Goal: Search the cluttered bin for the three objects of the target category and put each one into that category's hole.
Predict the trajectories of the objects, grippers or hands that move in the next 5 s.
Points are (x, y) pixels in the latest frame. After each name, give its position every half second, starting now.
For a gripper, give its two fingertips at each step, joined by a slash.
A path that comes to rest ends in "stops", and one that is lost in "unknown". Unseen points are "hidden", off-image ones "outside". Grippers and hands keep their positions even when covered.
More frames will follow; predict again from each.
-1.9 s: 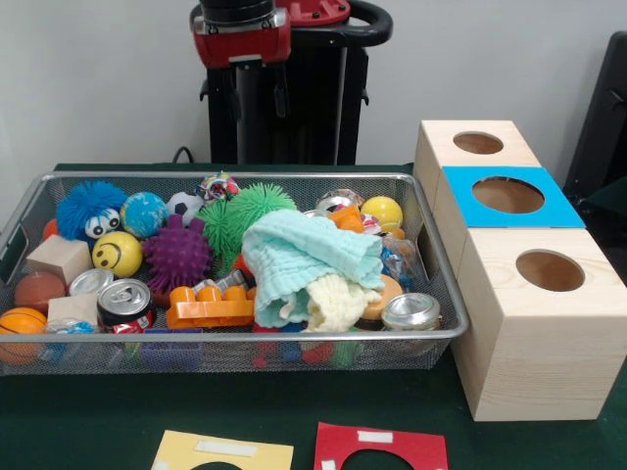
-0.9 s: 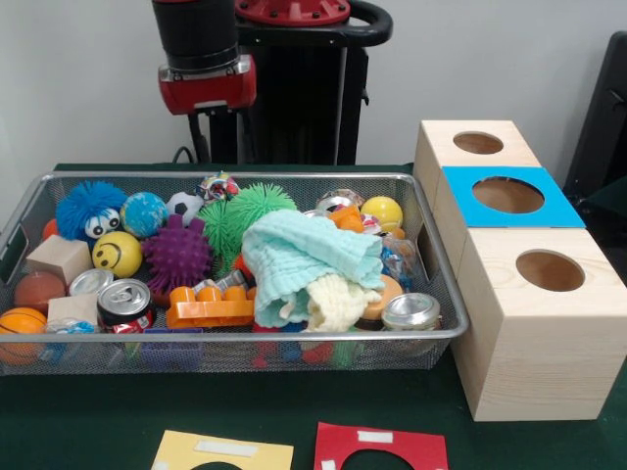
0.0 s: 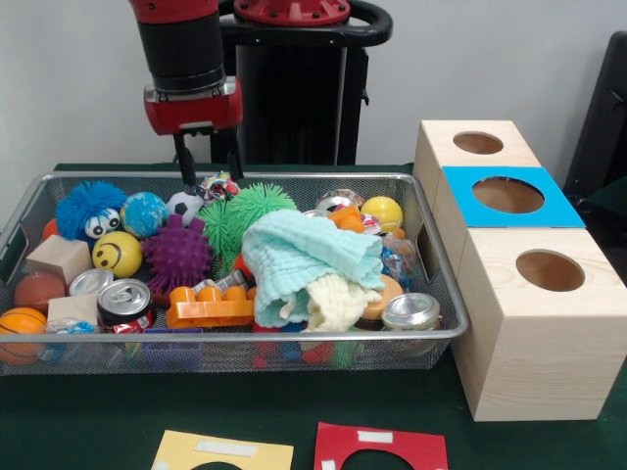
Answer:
gripper: (229, 181)/(194, 186) (243, 197)/(209, 203) (246, 202)/(212, 208) (233, 206)/(199, 211) (225, 201)/(191, 205) (233, 185)/(200, 190) (244, 181)/(213, 187) (251, 190)/(222, 197) (249, 197)/(220, 204) (233, 201)/(228, 202) (222, 197)/(216, 197)

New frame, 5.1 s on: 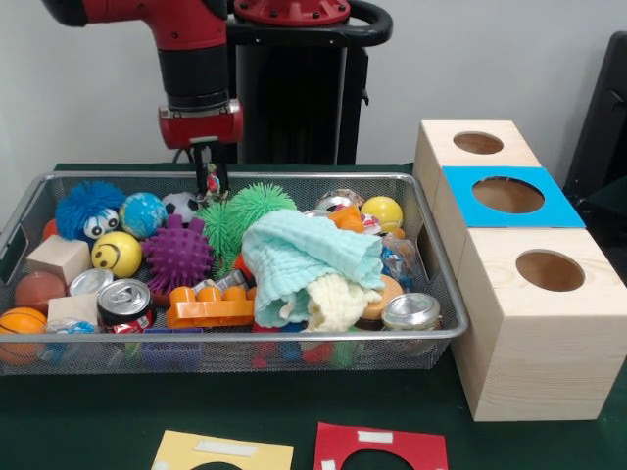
colorful crumpled wrapper: (213, 186) (191, 149) (208, 106) (292, 81) (415, 74) (494, 83) (460, 126) (483, 142) (521, 125) (517, 118) (482, 134)
gripper: (215, 194)/(210, 195) (191, 164)/(185, 164) (200, 117)/(194, 117) (283, 92)/(276, 92) (423, 85)/(417, 85) (492, 100)/(485, 100) (459, 139)/(452, 138) (474, 163)/(468, 163) (531, 137)/(524, 136) (512, 129)/(506, 128) (479, 146)/(473, 145)

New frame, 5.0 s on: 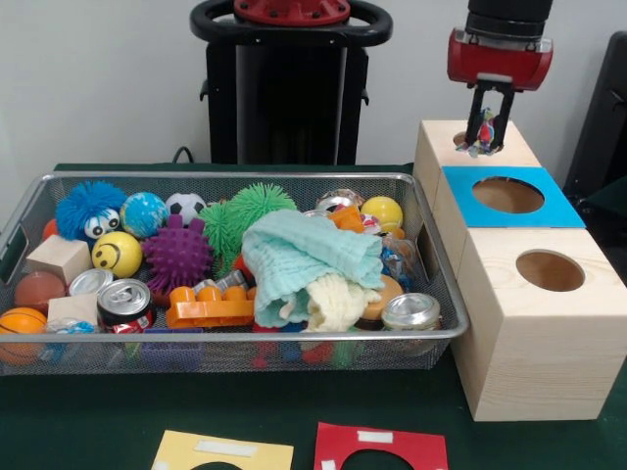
colorful crumpled wrapper: (482, 134) (464, 132) (461, 124) (467, 132) (484, 141) (486, 144) (484, 144) hidden hidden hidden hidden
gripper: (482, 145)/(475, 144) (463, 145)/(457, 144) (458, 136)/(453, 135) (463, 143)/(457, 142) (478, 154)/(473, 153) (479, 158)/(474, 157) (477, 158)/(470, 157) (485, 160)/(456, 154) (484, 159)/(455, 154) (465, 156)/(460, 155) (459, 152)/(459, 152)

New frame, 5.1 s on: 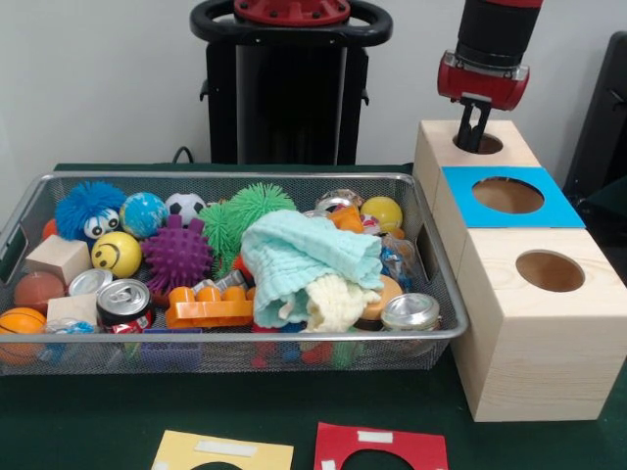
gripper: (459, 150)/(459, 150) (434, 113)/(434, 113) (415, 81)/(415, 81) (383, 104)/(383, 104) (309, 180)/(309, 180) (250, 193)/(250, 193) (217, 188)/(217, 188) (230, 186)/(230, 186) (266, 189)/(266, 189) (272, 192)/(271, 191) (301, 203)/(270, 201)

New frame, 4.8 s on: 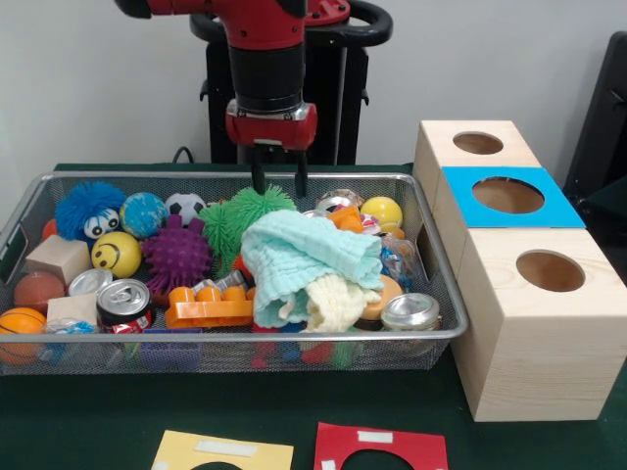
orange toy brick: (324, 228) (324, 228) (323, 230) (319, 232) (313, 236) (316, 251) (326, 258) (301, 259) (260, 264) (273, 277) (270, 279)
light teal cloth: (304, 262) (304, 262) (303, 263) (300, 266) (295, 271) (294, 280) (298, 282) (287, 284) (270, 291) (277, 302) (274, 306)
cream cloth: (333, 302) (333, 302) (333, 302) (332, 304) (330, 309) (331, 314) (333, 315) (330, 312) (326, 306) (330, 303) (329, 302)
orange toy brick: (212, 307) (212, 307) (211, 308) (210, 308) (208, 309) (204, 310) (204, 310) (203, 310) (201, 311) (201, 313) (195, 312)
gripper: (292, 197)/(264, 195) (314, 208)/(283, 206) (326, 221)/(295, 220) (318, 223)/(287, 222) (306, 229)/(274, 225) (312, 251)/(278, 248) (332, 262)/(298, 258) (306, 263)/(272, 258) (220, 264)/(188, 256) (256, 293)/(222, 287) (263, 301)/(229, 295)

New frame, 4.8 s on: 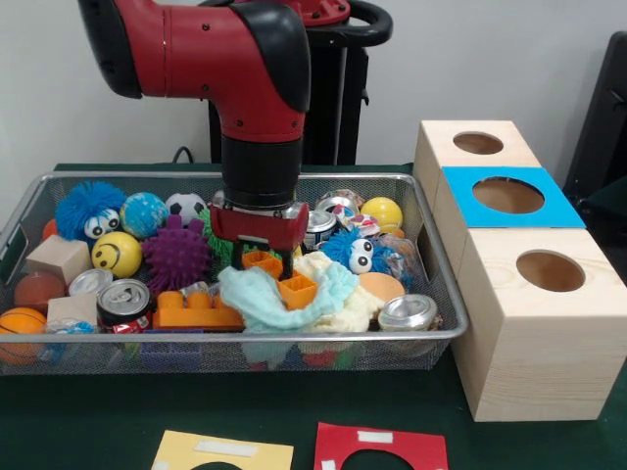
orange toy brick: (279, 279) (257, 280) (245, 279) (157, 215) (121, 150) (127, 137) (145, 160) (148, 177) (146, 189) (127, 200) (98, 228)
light teal cloth: (281, 306) (264, 305) (250, 303) (243, 298) stops
cream cloth: (333, 303) (323, 301) (317, 301) stops
orange toy brick: (200, 312) (187, 312) (175, 312) stops
gripper: (275, 302)/(241, 296) (246, 300)/(213, 293) (226, 294)/(224, 294) (149, 235)/(147, 234) (84, 147)/(82, 146) (115, 146)/(114, 145) (134, 178)/(132, 177) (137, 194)/(135, 193) (137, 204)/(135, 204) (117, 219)/(115, 219) (82, 225)/(80, 225)

